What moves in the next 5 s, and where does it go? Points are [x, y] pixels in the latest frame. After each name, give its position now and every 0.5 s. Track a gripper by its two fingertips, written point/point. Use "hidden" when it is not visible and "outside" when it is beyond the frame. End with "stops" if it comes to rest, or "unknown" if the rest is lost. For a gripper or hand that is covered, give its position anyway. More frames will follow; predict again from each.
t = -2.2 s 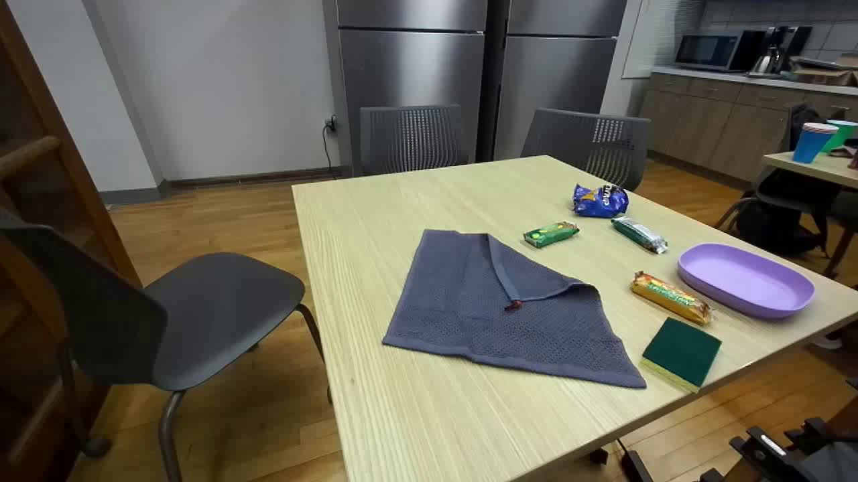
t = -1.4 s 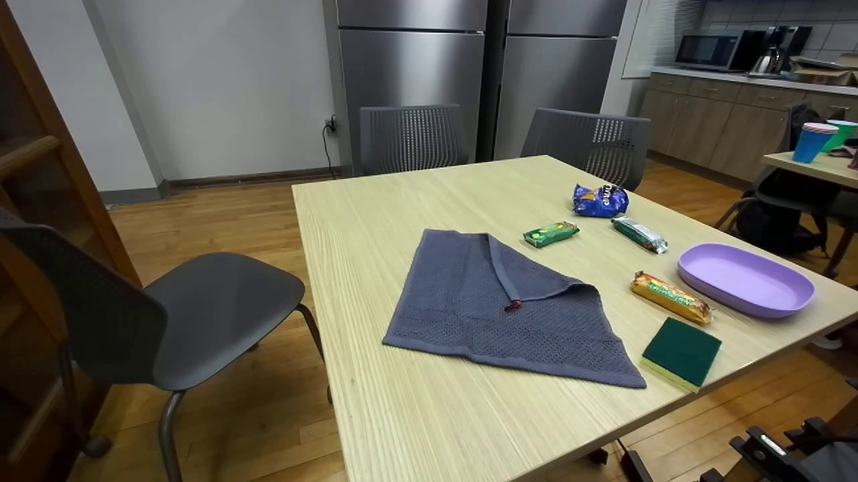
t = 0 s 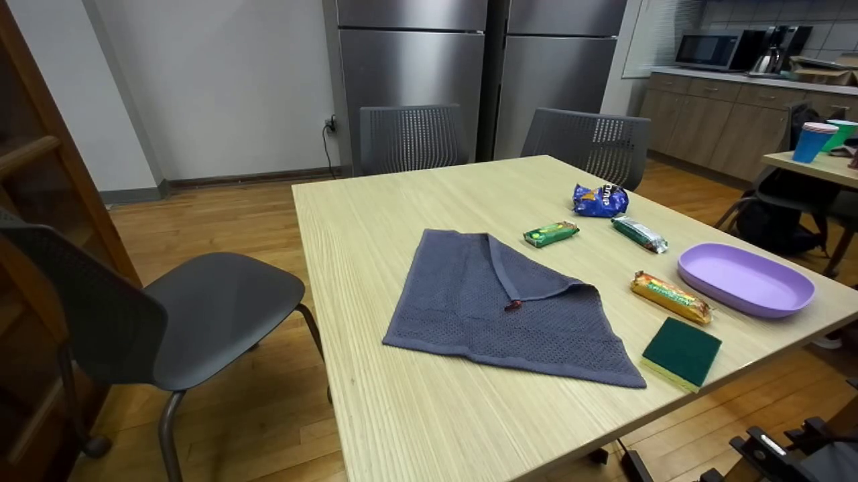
gripper: outside outside [846, 25]/[769, 24] [829, 49]/[755, 48] [829, 49]/[755, 47] [827, 52]/[753, 50] [810, 61]/[739, 58] [782, 78]/[716, 77] [752, 93]/[692, 94] [727, 111]/[671, 111] [712, 129]/[660, 129]

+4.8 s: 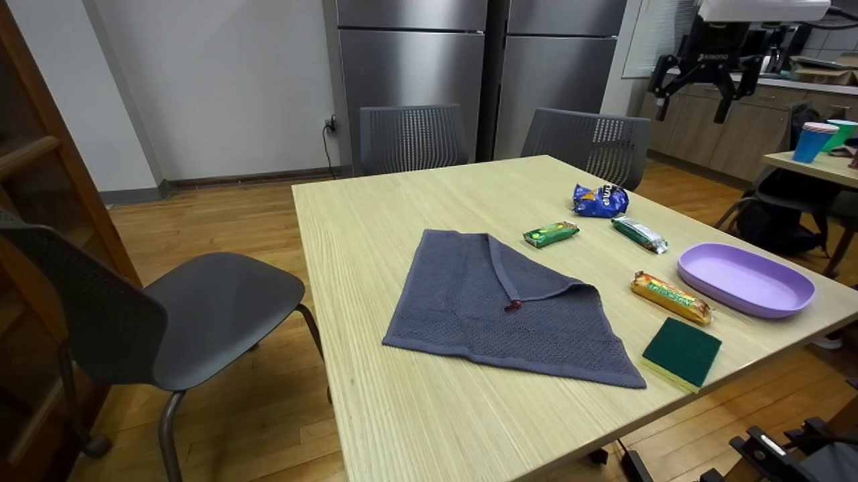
gripper: [716, 122]/[663, 121] [707, 141]/[656, 141] [703, 159]/[653, 161] [710, 168]/[661, 173] [711, 167]/[661, 172] [709, 169]/[660, 174] [697, 178]/[650, 183] [689, 188]/[645, 195] [690, 194]/[650, 202] [692, 200]/[656, 210] [691, 201]/[656, 211]

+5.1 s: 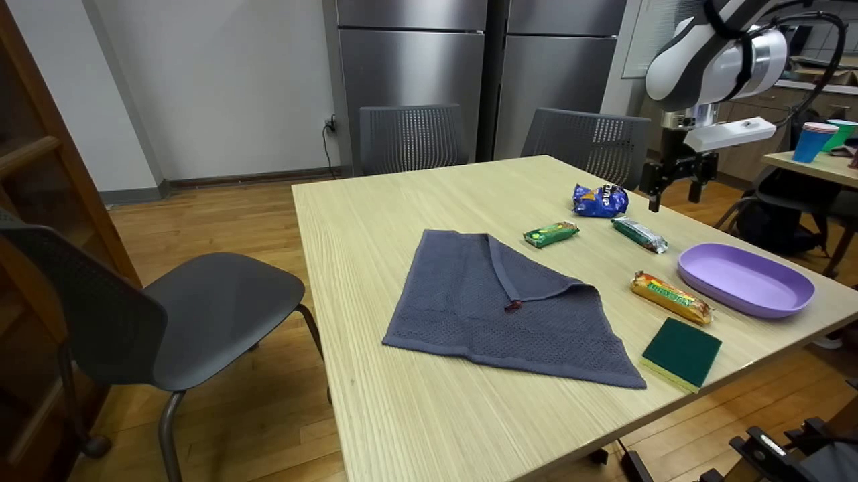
dark green and silver snack bar: [639, 234] [639, 234] [639, 234] [639, 234] [639, 234] [639, 234] [639, 234] [639, 233] [642, 227] [654, 225] [671, 227]
gripper: [691, 201]/[656, 211] [673, 199]/[639, 208] [660, 206]/[627, 213] [652, 212]/[620, 219] [647, 219]/[615, 224] [644, 222]/[613, 226] [640, 226]/[614, 230] [634, 229]/[620, 231] [635, 221]/[621, 223] [641, 217]/[627, 220] [655, 216]/[641, 219]

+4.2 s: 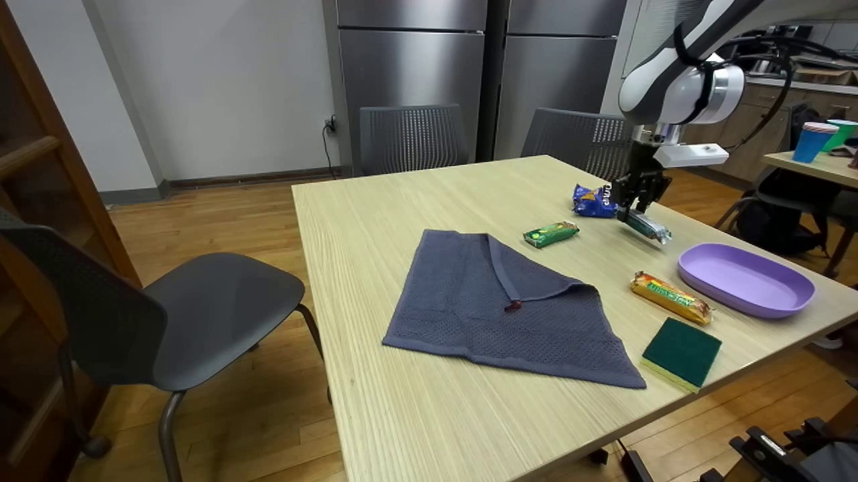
dark green and silver snack bar: [643, 224] [661, 225] [678, 227] [696, 230] [712, 240] [732, 245] [748, 260] [753, 263] [758, 264] [752, 264] [749, 265]
gripper: [637, 219]/[623, 221] [645, 217]/[631, 220] [665, 215]/[651, 219] [683, 222]/[670, 228] [698, 230]/[685, 237] [718, 235]/[705, 242] [730, 248]/[718, 255] [735, 253]/[722, 260] [740, 252]/[727, 259] [737, 251]/[724, 258] [744, 242]/[718, 256]

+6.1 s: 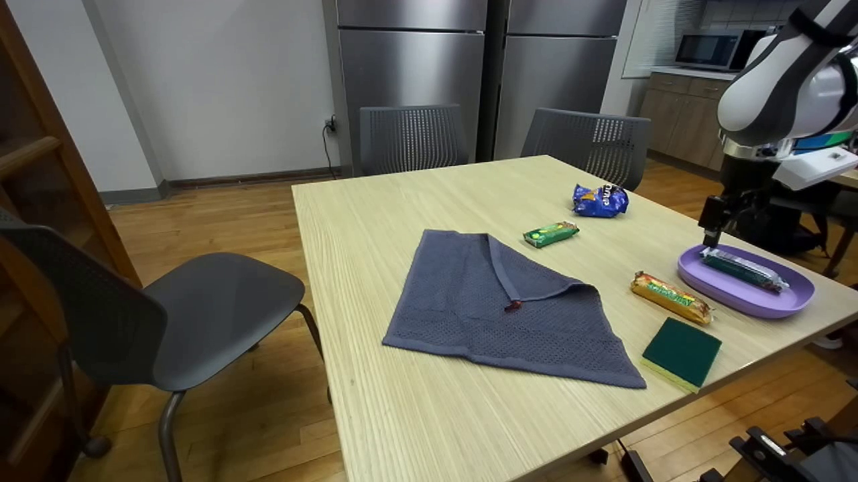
gripper: [740, 231]/[713, 246] [730, 230]/[703, 245] [703, 222]/[677, 236] [673, 209]/[645, 219] [639, 204]/[607, 209] [612, 210]/[575, 209] [603, 216]/[563, 211] [602, 215]/[563, 210] [601, 219]/[562, 213] [591, 220]/[550, 209] [578, 222]/[538, 207]

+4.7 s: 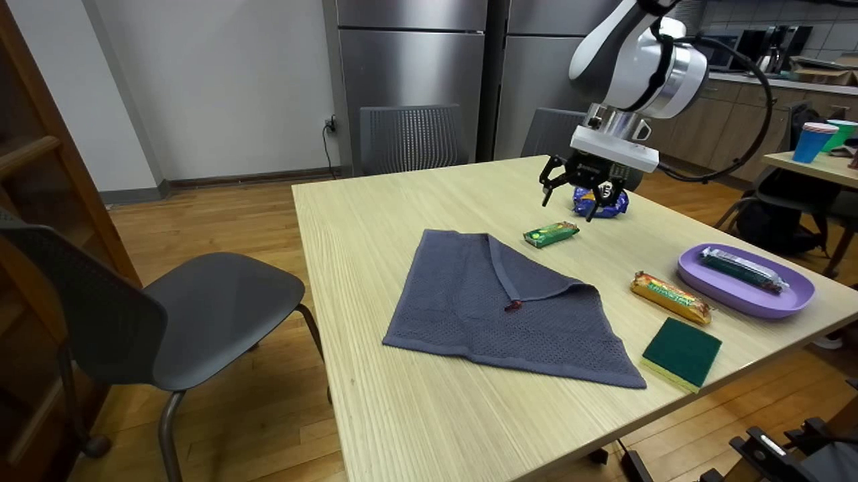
small green granola bar: [551, 234] [551, 234] [551, 234] [551, 234] [551, 234] [551, 234] [546, 232] [539, 229] [539, 224] [550, 214] [578, 211]
gripper: [586, 220]/[546, 207] [576, 223]/[536, 207] [572, 224]/[534, 207] [566, 228]/[530, 211] [563, 233]/[527, 216] [562, 237]/[527, 220] [557, 240]/[528, 225] [548, 236]/[534, 229] [548, 230]/[534, 224] [558, 221]/[543, 216] [584, 220]/[568, 217]

